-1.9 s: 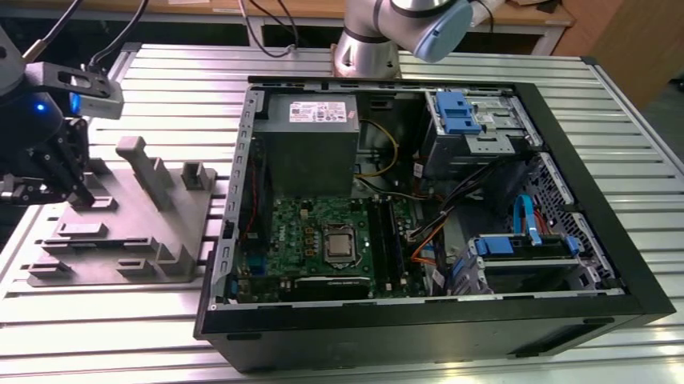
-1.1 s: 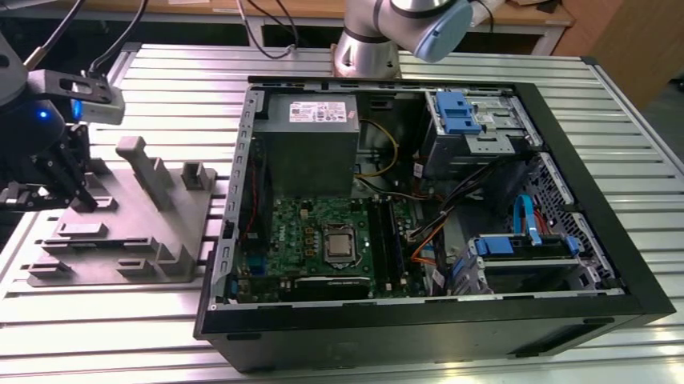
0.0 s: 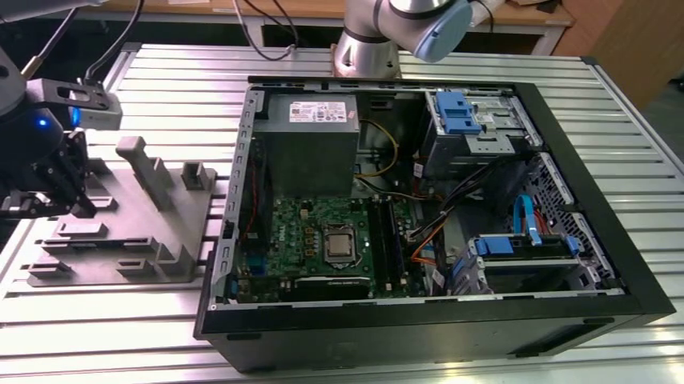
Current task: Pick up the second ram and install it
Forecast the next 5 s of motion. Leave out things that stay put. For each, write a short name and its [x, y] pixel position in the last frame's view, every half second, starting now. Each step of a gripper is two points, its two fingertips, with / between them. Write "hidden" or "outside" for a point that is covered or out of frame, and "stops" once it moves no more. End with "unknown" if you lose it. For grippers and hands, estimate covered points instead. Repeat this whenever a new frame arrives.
gripper: [94, 220]/[94, 220] [94, 223]/[94, 223] [94, 225]/[94, 226] [95, 228]/[95, 228] [96, 229]/[96, 229] [95, 230]/[95, 231] [96, 232]/[96, 232] [95, 234]/[95, 234] [95, 236]/[95, 236] stops

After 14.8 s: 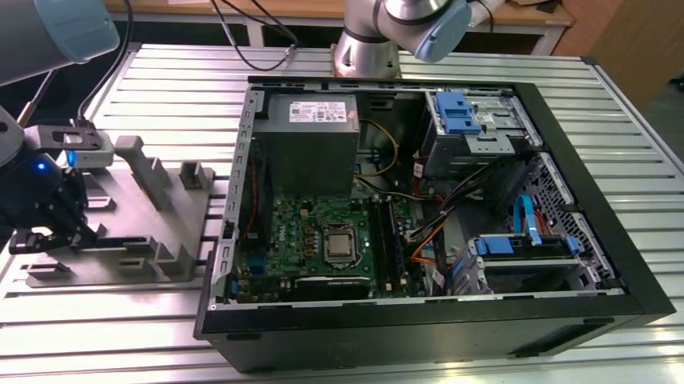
dark RAM stick: [94, 243] [94, 243] [93, 242] [93, 242] [91, 240] [87, 236] [83, 231] [79, 226] [74, 220] [69, 215] [63, 208]
gripper: [95, 245]/[95, 246] [95, 245]/[94, 246] [95, 245]/[94, 246] [94, 244]/[94, 246] [91, 242]/[91, 243] [88, 238]/[87, 239] [83, 234]/[82, 235] [77, 227]/[76, 228] [72, 222]/[71, 223] [66, 217]/[65, 218] [59, 210]/[58, 211]

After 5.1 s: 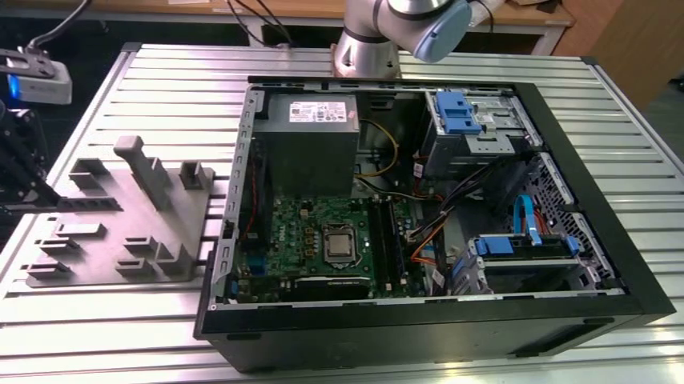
dark RAM stick: [61, 206] [53, 197] [45, 189] [37, 181] [29, 173] [22, 166] [14, 157] [7, 149] [4, 146] stops
gripper: [57, 208]/[56, 210] [48, 200]/[48, 202] [40, 193]/[39, 194] [31, 185]/[30, 186] [23, 177]/[22, 178] [15, 169]/[14, 171] [6, 161]/[5, 162] outside outside stops

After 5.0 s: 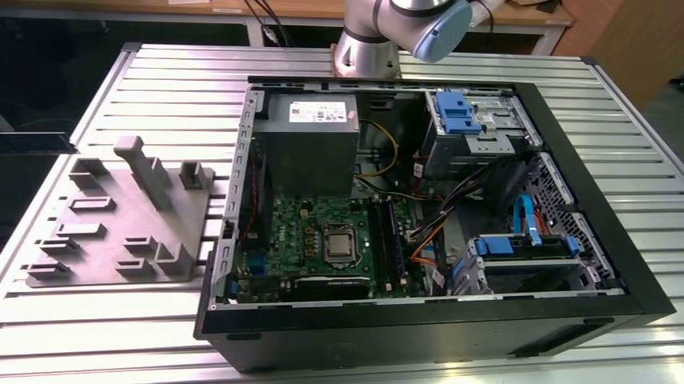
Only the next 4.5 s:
dark RAM stick: [3, 144] [10, 144] [19, 144] [26, 144] [30, 142] [27, 138] [31, 137] [37, 137] [42, 136] [48, 135]
gripper: outside [1, 148]/[0, 150] [12, 148]/[11, 150] [23, 148]/[22, 150] [24, 147]/[23, 149] [19, 142]/[18, 143] [17, 140]/[16, 141] [17, 140]/[16, 141] [26, 140]/[25, 141] [42, 140]/[41, 141]

